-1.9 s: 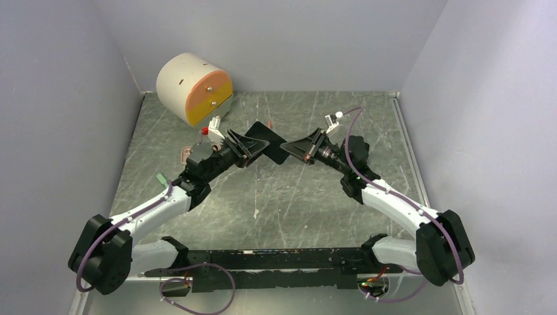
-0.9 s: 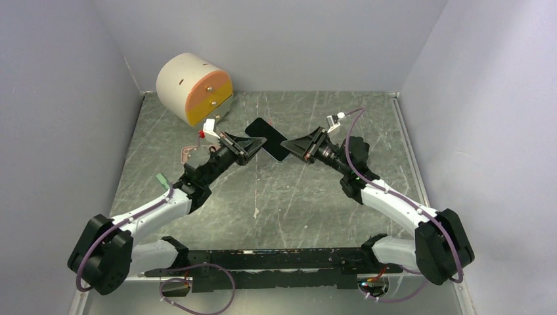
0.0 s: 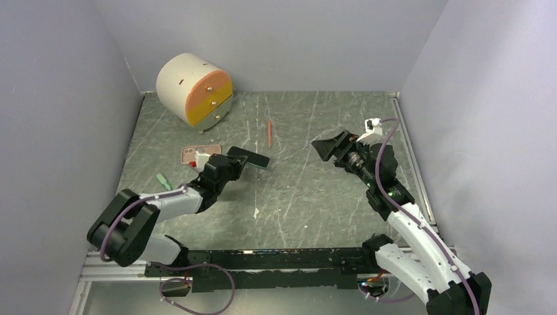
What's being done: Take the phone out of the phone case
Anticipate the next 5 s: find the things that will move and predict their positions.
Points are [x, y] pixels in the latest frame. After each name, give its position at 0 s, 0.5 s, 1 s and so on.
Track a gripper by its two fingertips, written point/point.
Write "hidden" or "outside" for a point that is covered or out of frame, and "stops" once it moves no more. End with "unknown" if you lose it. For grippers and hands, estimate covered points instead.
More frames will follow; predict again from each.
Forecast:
robot's left gripper: [245, 157]/[245, 157] [239, 157]/[239, 156] [238, 162]/[239, 154] [238, 173]/[240, 157] [240, 174]/[245, 157] [241, 165]/[245, 148] [247, 164]/[251, 147] [258, 159]/[263, 142] [251, 152]/[260, 136] [219, 140]/[238, 127] [176, 144]/[202, 138]
robot's right gripper: [314, 141]/[328, 145] [318, 145]/[335, 146] [318, 146]/[336, 147] [318, 146]/[336, 147] [318, 146]/[336, 147] [319, 146]/[337, 148] [319, 146]/[337, 148] [319, 146]/[337, 147] [319, 147]/[338, 148] [333, 141]/[357, 146] [346, 143]/[370, 153]

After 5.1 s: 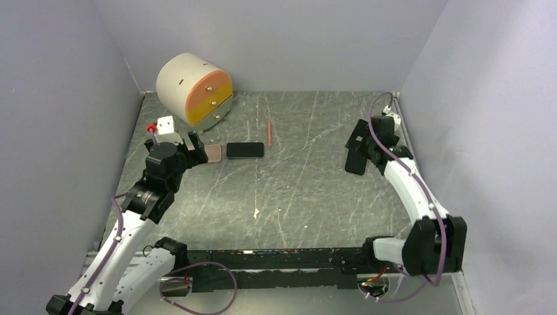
phone in black case: [358, 157] [358, 157] [358, 157] [358, 157] [357, 157] [348, 161] [330, 167] [297, 169] [274, 178] [271, 177] [272, 173]
robot's left gripper: [174, 148]/[202, 143] [178, 154]/[205, 150] [179, 154]/[206, 150] [179, 154]/[206, 150] [179, 153]/[206, 150] [180, 153]/[207, 150] [198, 158]/[222, 156] [221, 165]/[241, 160] [243, 163]/[256, 157] [256, 170]/[264, 166] [263, 164]/[264, 163]
robot's right gripper: [351, 143]/[374, 154] [354, 151]/[375, 162] [348, 152]/[369, 160] [348, 153]/[368, 159] [348, 155]/[367, 159] [347, 157]/[365, 160] [322, 167]/[340, 166] [287, 167]/[303, 159] [265, 179]/[278, 166] [262, 183]/[273, 168] [263, 178]/[275, 162]

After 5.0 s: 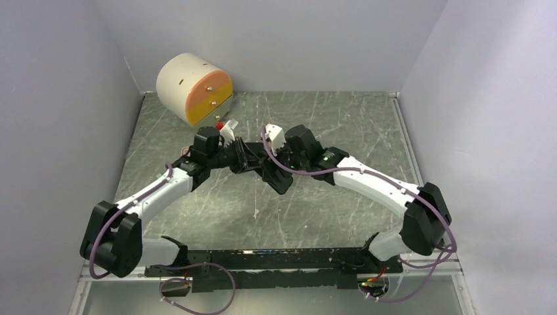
phone in black case: [272, 174] [256, 153] [253, 140] [256, 132] [258, 130] [259, 128] [259, 125] [258, 123] [255, 125] [252, 127] [250, 124]
robot's left gripper: [263, 164]/[265, 164] [244, 150]/[246, 148] [242, 138]/[243, 136] [244, 130]/[244, 129] [246, 129]/[245, 127] [247, 127]/[246, 125] [247, 125]/[247, 123] [247, 120]/[247, 119] [242, 121]/[241, 120] [239, 123]/[239, 122] [238, 119]/[237, 118]
robot's right gripper: [263, 178]/[275, 162] [268, 158]/[287, 142] [283, 144]/[295, 139] [280, 145]/[285, 143] [277, 141]/[279, 139] [278, 141]/[278, 140] [278, 142]/[279, 140] [278, 141]/[279, 138] [278, 147]/[281, 138] [283, 141]/[288, 132] [281, 123]/[284, 120]

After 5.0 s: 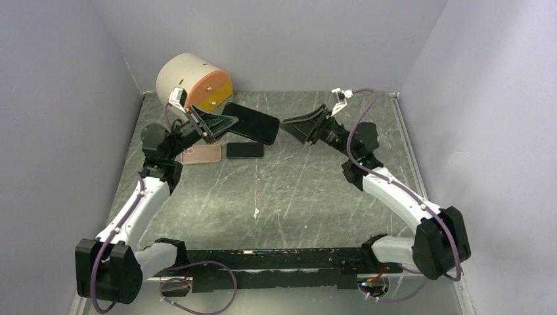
robot's right gripper: [281, 123]/[284, 120] [281, 115]/[282, 114] [279, 114]/[280, 112] [278, 113]/[278, 113] [278, 111]/[278, 111] [284, 113]/[285, 109] [278, 117]/[278, 114] [276, 115]/[276, 114] [276, 112]/[276, 112] [278, 115]/[277, 115] [276, 125]/[276, 124]

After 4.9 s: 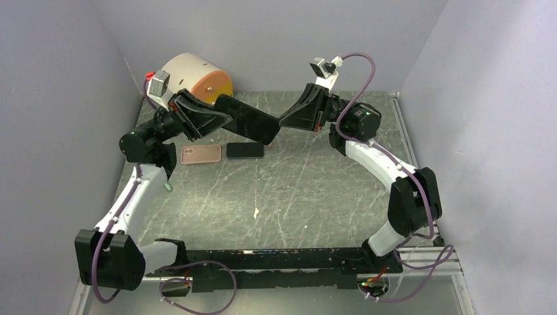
phone in black case: [246, 119] [250, 141] [249, 145] [248, 148] [247, 151] [245, 155] [242, 160] [239, 165] [239, 161] [242, 151] [245, 146]
robot's left gripper: [235, 115]/[234, 117] [239, 132]/[239, 134] [239, 137]/[239, 139] [238, 140]/[238, 141] [238, 143]/[238, 145] [237, 146]/[237, 148] [237, 149]/[236, 151] [236, 156]/[235, 158] [236, 153]/[236, 155] [239, 142]/[239, 144] [242, 137]/[242, 139]
robot's right gripper: [276, 122]/[276, 122] [280, 152]/[276, 148] [280, 141]/[278, 130] [279, 170]/[277, 158] [271, 172]/[269, 160] [270, 174]/[269, 169] [266, 181]/[264, 176] [269, 172]/[268, 171] [273, 185]/[271, 172] [271, 170]/[270, 159] [267, 165]/[267, 154]

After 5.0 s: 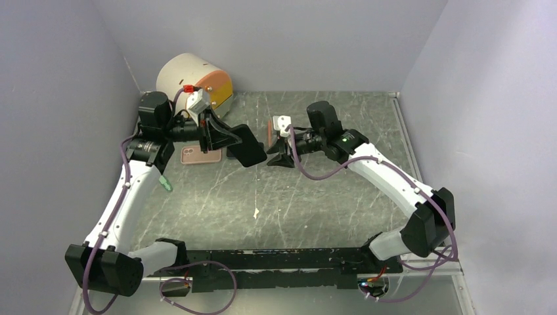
robot's left gripper: [242, 137]/[242, 139] [244, 136]/[244, 138] [245, 135]/[245, 138] [245, 134]/[246, 136] [246, 133]/[246, 135] [246, 130]/[246, 132] [246, 126]/[246, 128] [248, 130]/[248, 131] [245, 126]/[246, 127] stops
robot's right gripper: [267, 164]/[266, 154] [265, 159]/[264, 152] [267, 158]/[266, 154] [268, 160]/[266, 153] [269, 160]/[268, 157] [266, 159]/[265, 155] [265, 154]/[264, 154] [263, 137]/[263, 136] [278, 152]/[280, 138] [271, 160]/[272, 145] [270, 157]/[269, 148]

